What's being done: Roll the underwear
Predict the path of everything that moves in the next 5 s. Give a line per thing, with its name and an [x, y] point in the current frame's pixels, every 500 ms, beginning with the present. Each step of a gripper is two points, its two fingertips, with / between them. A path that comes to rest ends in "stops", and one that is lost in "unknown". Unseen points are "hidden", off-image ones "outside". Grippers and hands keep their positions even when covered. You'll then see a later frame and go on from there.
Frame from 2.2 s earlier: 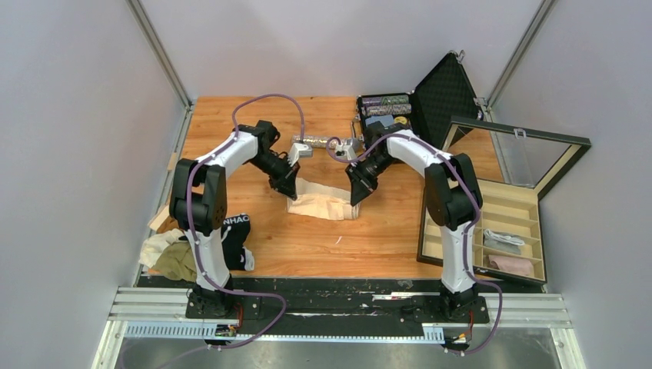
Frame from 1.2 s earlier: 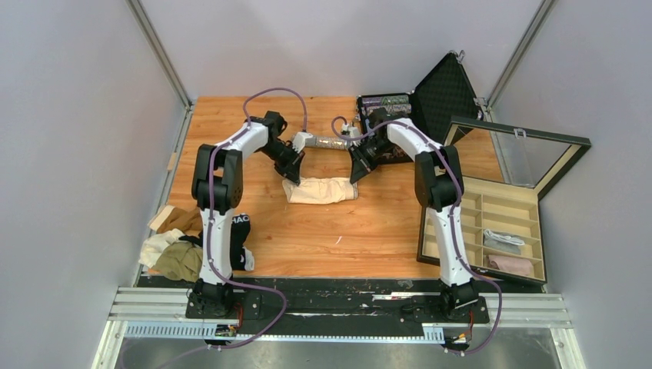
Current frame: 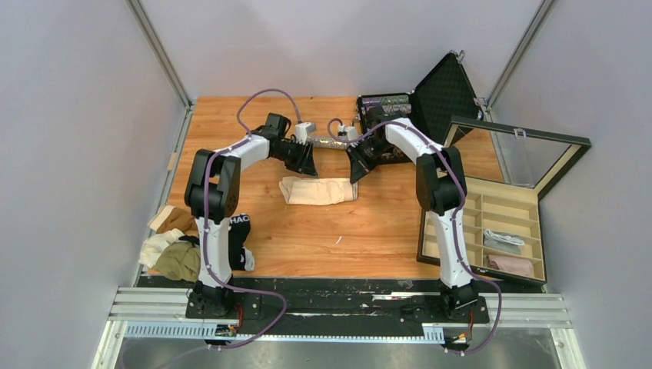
robot's left gripper: [311, 173]/[317, 175] [317, 177]/[322, 179] [316, 176]/[320, 178] [290, 158]/[297, 161] [295, 198]/[300, 198] [286, 178]/[291, 179] [281, 162]/[288, 165] [280, 209]/[284, 208] [304, 183]/[307, 183] [297, 174]/[304, 175] [297, 201]/[295, 216]
robot's right gripper: [352, 182]/[353, 182] [350, 173]/[350, 172] [348, 179]/[351, 177] [351, 168]/[357, 159] [347, 177]/[351, 167] [353, 193]/[355, 189] [346, 213]/[355, 208] [356, 195]/[357, 194] [345, 225]/[345, 224] [350, 225]/[351, 222] [354, 221]/[353, 205]

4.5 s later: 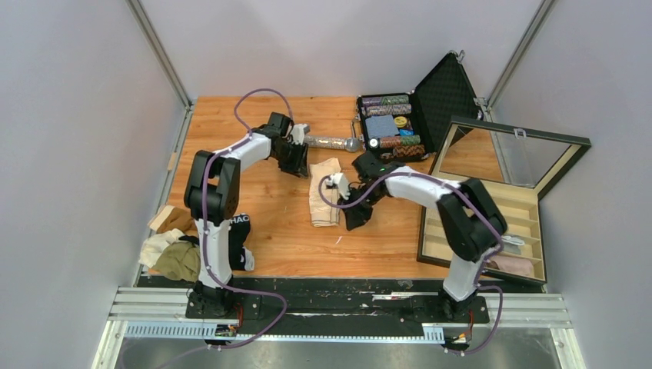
robot's left gripper: [300, 174]/[306, 175] [296, 196]/[295, 212] [313, 218]/[307, 228] [318, 218]/[312, 226] [318, 226]/[318, 226] [320, 216]/[320, 216] [319, 214]/[319, 214] [319, 209]/[319, 209] [318, 209]/[317, 210] [304, 179]/[302, 208] [264, 159]/[281, 184]
robot's right gripper: [348, 228]/[349, 225] [354, 219]/[353, 203] [350, 226]/[347, 208] [350, 226]/[348, 208] [348, 228]/[347, 209] [330, 230]/[328, 209] [327, 225]/[325, 209] [325, 218]/[325, 207] [324, 211]/[324, 209] [327, 212]/[327, 210] [331, 224]/[330, 223]

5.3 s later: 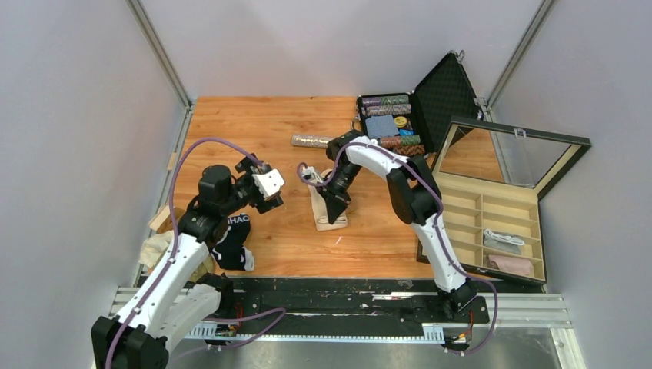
beige underwear: [328, 203] [328, 206] [326, 204] [326, 204] [327, 202] [330, 194] [329, 182] [323, 184] [319, 184] [318, 184] [320, 191]
robot's left gripper: [264, 163]/[280, 189] [294, 184]/[296, 214] [326, 222]/[316, 240] [324, 220]/[318, 230] [319, 225]/[318, 225] [324, 212]/[324, 212] [323, 204]/[323, 204] stops
robot's right gripper: [332, 222]/[332, 221] [333, 224]/[334, 224] [327, 223]/[328, 223] [326, 222]/[327, 223] [326, 222]/[327, 223] [325, 202]/[334, 204] [372, 179]/[385, 155] [337, 213]/[337, 190] [323, 209]/[322, 192] [323, 208]/[322, 198] [330, 203]/[329, 201]

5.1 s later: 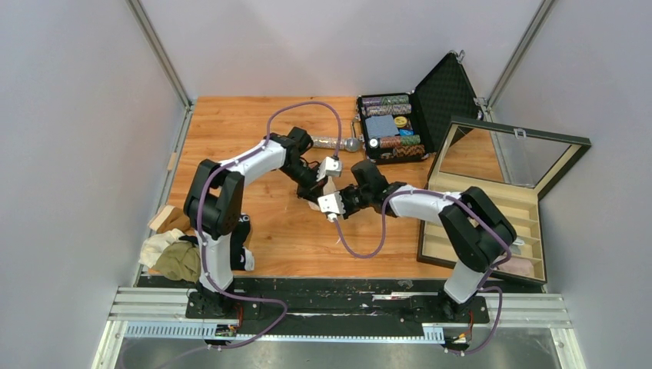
beige underwear: [321, 192] [322, 200] [324, 208] [325, 217] [327, 215] [329, 214] [332, 213] [336, 212] [344, 217] [346, 223] [343, 225]
robot's left gripper: [321, 204]/[321, 204] [324, 223]/[324, 223] [316, 227]/[318, 228] [279, 191]/[287, 193] [300, 201]/[303, 215] [320, 222]/[316, 235] [320, 222]/[316, 232] [327, 217]/[322, 223] [336, 223]/[331, 227] [340, 234]/[337, 237] [340, 237]/[339, 239]
robot's right gripper: [332, 204]/[331, 202] [337, 223]/[336, 221] [334, 230]/[333, 229] [331, 232]/[331, 231] [327, 228]/[327, 229] [327, 223]/[328, 224] [326, 224]/[327, 224] [327, 210]/[331, 218] [348, 157]/[354, 149] [377, 192]/[389, 161] [362, 250]/[359, 227]

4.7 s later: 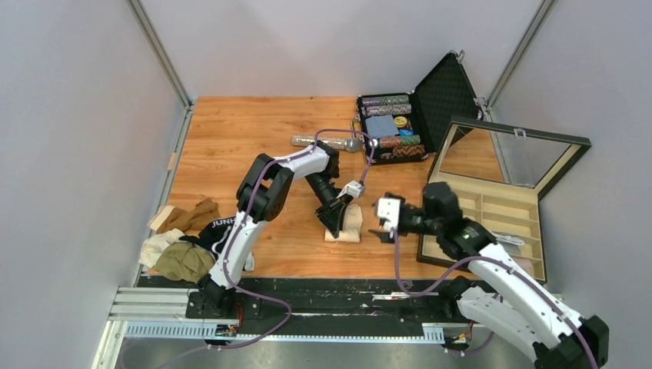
beige underwear: [344, 224] [342, 225] [335, 222] [330, 221] [332, 224] [335, 226] [336, 225] [338, 224] [345, 219] [352, 213] [350, 215]
robot's left gripper: [340, 236]/[338, 238] [341, 237]/[340, 238] [340, 236]/[340, 237] [304, 172]/[308, 174] [300, 177]/[306, 189] [322, 219]/[320, 233] [330, 227]/[326, 240] [335, 228]/[331, 236] [334, 231]/[334, 231] [350, 218]/[350, 218] [346, 221]/[346, 221]
robot's right gripper: [368, 230]/[371, 206] [358, 250]/[354, 228] [344, 240]/[342, 232] [333, 229]/[332, 225] [334, 231]/[334, 230] [334, 227]/[335, 227] [333, 226]/[334, 227] [336, 225]/[337, 226] [337, 223]/[339, 225] [366, 137]/[374, 119] [386, 185]/[399, 158]

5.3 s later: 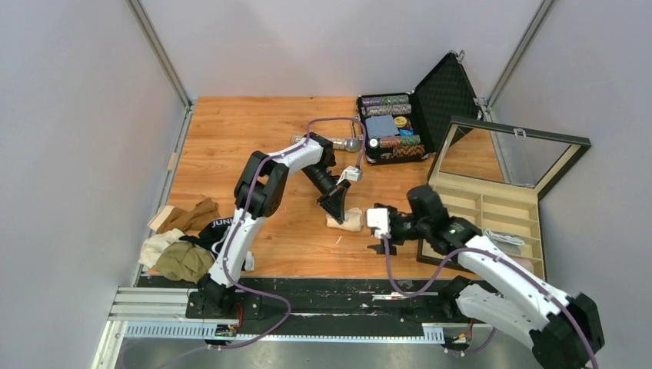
beige underwear: [344, 219] [343, 221] [339, 220] [328, 214] [323, 211] [324, 212] [325, 213] [329, 209] stops
robot's left gripper: [343, 224]/[343, 224] [343, 225]/[343, 225] [339, 221]/[339, 221] [310, 192]/[315, 196] [294, 181]/[302, 193] [319, 207]/[319, 225] [320, 210]/[317, 226] [323, 207]/[320, 217] [323, 206]/[320, 214] [325, 208]/[323, 215] [326, 209]/[325, 215]
robot's right gripper: [367, 246]/[367, 221] [350, 237]/[348, 215] [341, 227]/[340, 219] [331, 220]/[330, 215] [325, 214]/[325, 211] [323, 216]/[323, 213] [323, 219]/[323, 217] [328, 216]/[328, 215] [348, 188]/[354, 179] [375, 180]/[390, 150] [347, 232]/[345, 211]

